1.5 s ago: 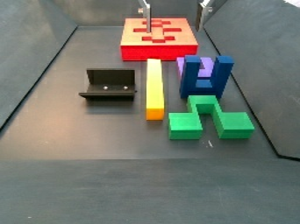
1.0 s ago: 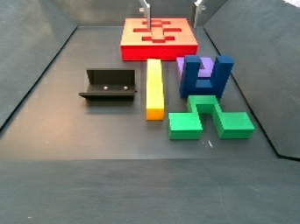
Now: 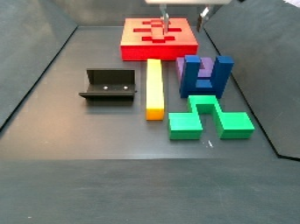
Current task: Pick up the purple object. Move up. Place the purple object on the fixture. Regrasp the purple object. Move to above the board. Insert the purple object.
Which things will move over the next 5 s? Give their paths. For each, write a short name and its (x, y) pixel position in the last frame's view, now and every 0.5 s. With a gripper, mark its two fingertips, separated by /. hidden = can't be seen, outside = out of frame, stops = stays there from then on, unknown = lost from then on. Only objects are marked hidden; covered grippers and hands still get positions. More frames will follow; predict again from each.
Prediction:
purple U-shaped block: (196, 69) (196, 69) (196, 69) (196, 69) (196, 69) (196, 69) (197, 69) (199, 69) (199, 69) (200, 67) (201, 64)
gripper: (165, 29)/(196, 30) (165, 44)/(194, 43) (164, 49)/(193, 49) (166, 54)/(195, 52) (168, 58)/(196, 57) (168, 63)/(196, 61) (170, 65)/(197, 64) (175, 64)/(192, 64) (176, 64)/(189, 63) stops

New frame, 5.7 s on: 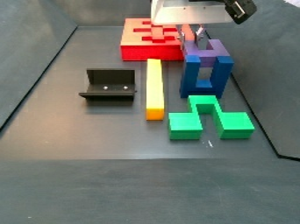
purple U-shaped block: (206, 53) (197, 40) (187, 27) (173, 17) (153, 15) (136, 19) (126, 32) (120, 54) (112, 58) (105, 63) (107, 72)
gripper: (180, 47)/(193, 47) (178, 37)/(191, 37) (165, 14)/(179, 15) (146, 8)/(161, 9) (129, 0)/(144, 2) (114, 1)/(129, 4) (106, 16)/(121, 19) (101, 37)/(116, 40) (92, 39)/(108, 42) (80, 43)/(97, 45) (83, 55)/(100, 56)

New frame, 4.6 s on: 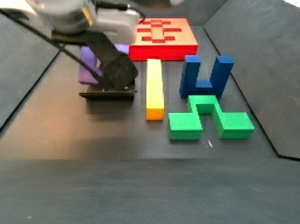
purple U-shaped block: (103, 65) (108, 73) stops
gripper: (80, 46)/(97, 48) (85, 56)/(101, 58) (76, 56)/(111, 59) (69, 41)/(105, 47) (69, 34)/(104, 45) (64, 30)/(100, 40) (58, 28)/(95, 36) (58, 27)/(96, 32) (63, 26)/(101, 28) (74, 42)/(109, 42) (83, 53)/(118, 49)

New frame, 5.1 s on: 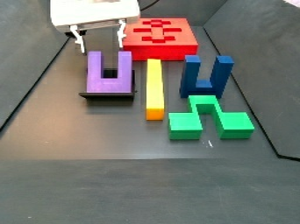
purple U-shaped block: (110, 72) (110, 72) (110, 72) (110, 72) (110, 72) (110, 72) (110, 72) (110, 72) (110, 72) (108, 72) (102, 70)
gripper: (84, 53)/(119, 49) (79, 49)/(113, 46) (65, 44)/(101, 44) (69, 51)/(104, 51) (73, 59)/(107, 58) (71, 60)/(105, 61) (69, 64)/(104, 64) (69, 67)/(104, 67) (71, 68)/(106, 68) (78, 68)/(100, 68) (78, 65)/(94, 65)

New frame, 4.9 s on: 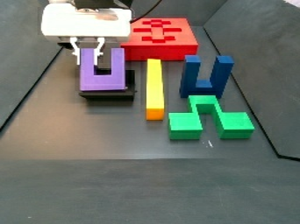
purple U-shaped block: (103, 70) (99, 71) hidden hidden hidden hidden hidden hidden hidden hidden (152, 0)
gripper: (79, 66)/(95, 66) (76, 65)/(92, 66) (75, 63)/(91, 63) (64, 29)/(83, 30) outside outside outside outside outside outside outside

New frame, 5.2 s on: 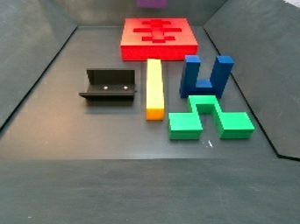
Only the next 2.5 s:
purple U-shaped block: (152, 0) (150, 4) (154, 8) (155, 9) (156, 11) (157, 12)
gripper: outside outside (138, 2)/(148, 2) (140, 5)/(150, 5) (141, 6)/(151, 6) (141, 9)/(151, 9)

